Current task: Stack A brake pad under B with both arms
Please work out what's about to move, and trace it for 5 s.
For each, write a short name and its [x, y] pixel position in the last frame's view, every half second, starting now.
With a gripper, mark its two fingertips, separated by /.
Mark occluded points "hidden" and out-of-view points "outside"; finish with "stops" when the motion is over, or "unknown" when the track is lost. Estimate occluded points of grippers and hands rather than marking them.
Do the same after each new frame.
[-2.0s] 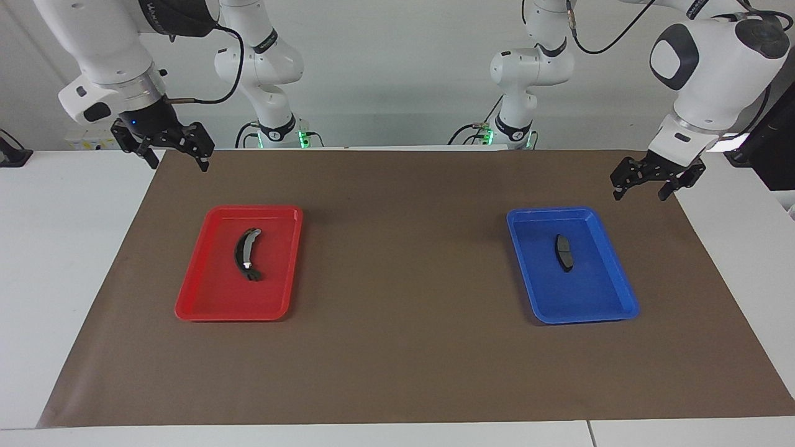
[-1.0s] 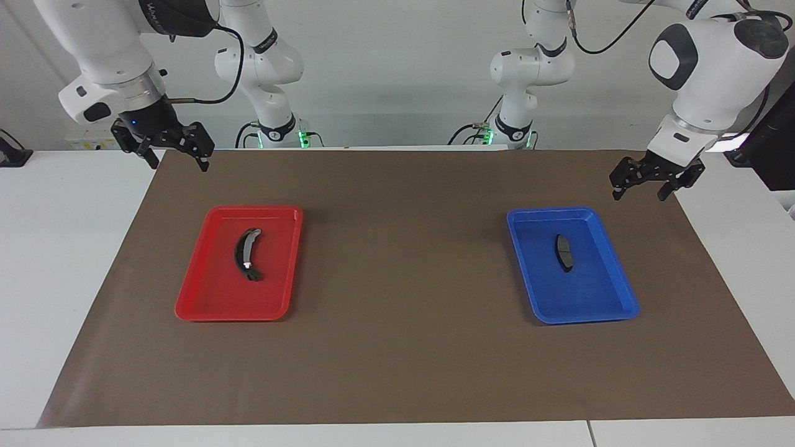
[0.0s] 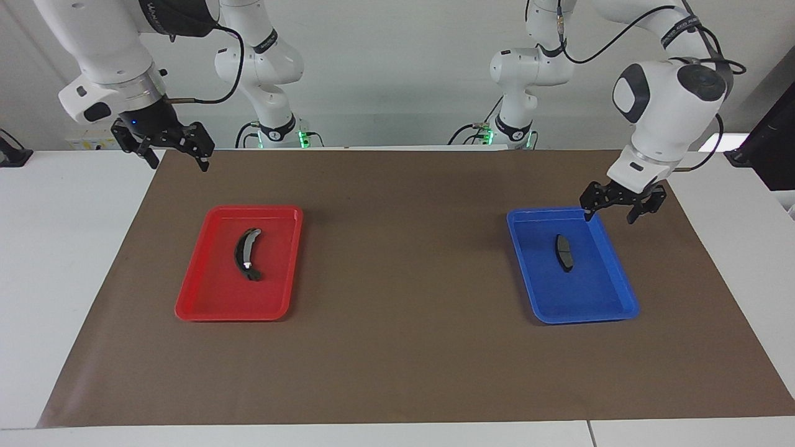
curved brake shoe with grey stripe: [247, 253] [247, 253] [247, 253] [247, 253] [247, 253] [247, 253] [247, 253] [245, 253] [239, 255] [256, 253] [301, 246]
small dark brake pad: [564, 252] [564, 252] [564, 252] [564, 252] [564, 252] [551, 249] [482, 243] [428, 251] [414, 252] stops
robot's left gripper: [592, 218]/[632, 219] [567, 241]/[601, 243] [559, 247]/[591, 249] [555, 249]/[583, 251] [560, 251]/[574, 252] [549, 247]/[563, 247] [470, 239]/[484, 238] [419, 249]/[433, 248] [405, 250]/[418, 250] [402, 251]/[426, 250] [443, 258]/[477, 254]
robot's right gripper: [156, 165]/[203, 167] [158, 166]/[204, 169] [179, 194]/[222, 195] [208, 239]/[246, 235] [221, 258]/[256, 252] [225, 262]/[259, 256] [230, 262]/[256, 257] [234, 261]/[250, 258] [226, 262]/[243, 259] [241, 261]/[258, 259] [291, 252]/[307, 251]

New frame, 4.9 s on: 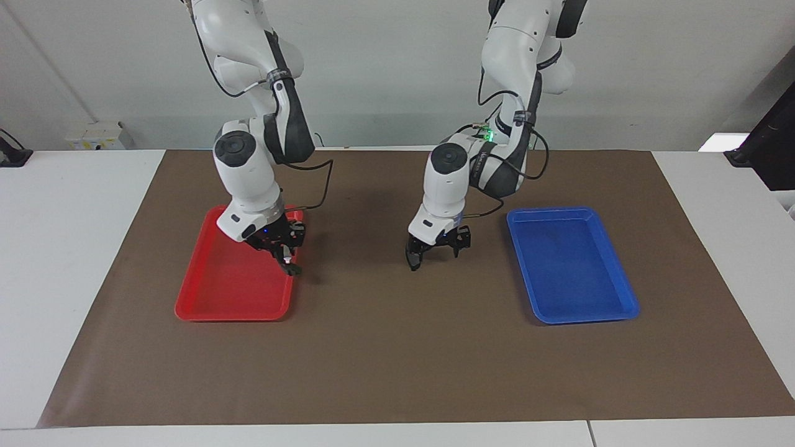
curved brake shoe with grey stripe: [283, 250] [347, 238] [377, 241] [408, 243] stops
robot's left gripper: [421, 259]/[453, 255] [511, 239]/[548, 237] [598, 210]/[638, 209] [639, 182]/[681, 181] stops
robot's right gripper: [275, 255]/[292, 254] [337, 242]/[353, 241] [387, 251]/[402, 249] [398, 249]/[413, 246] [399, 250]/[414, 248] [399, 250]/[414, 248] [400, 251]/[414, 249] [399, 251]/[413, 249] [394, 251]/[416, 248] [385, 248]/[418, 244] [301, 238]/[340, 241]

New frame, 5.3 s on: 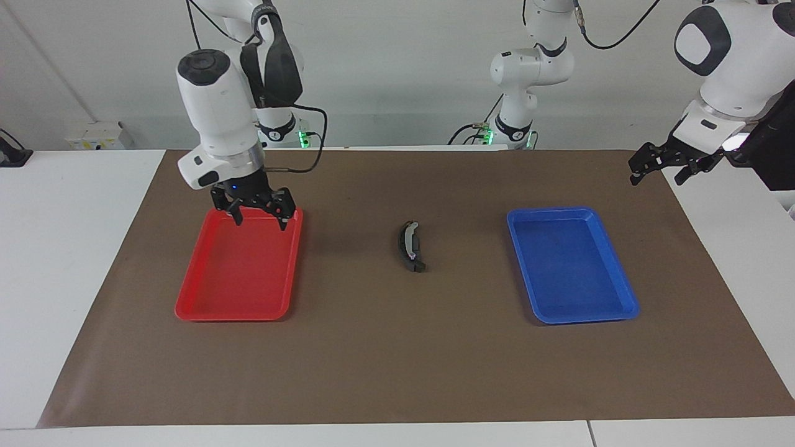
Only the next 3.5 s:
robot's right gripper: [241, 223]/[282, 227] [178, 171]/[221, 177] [167, 167]/[211, 173] [170, 166]/[214, 172] [170, 164]/[214, 171] stops

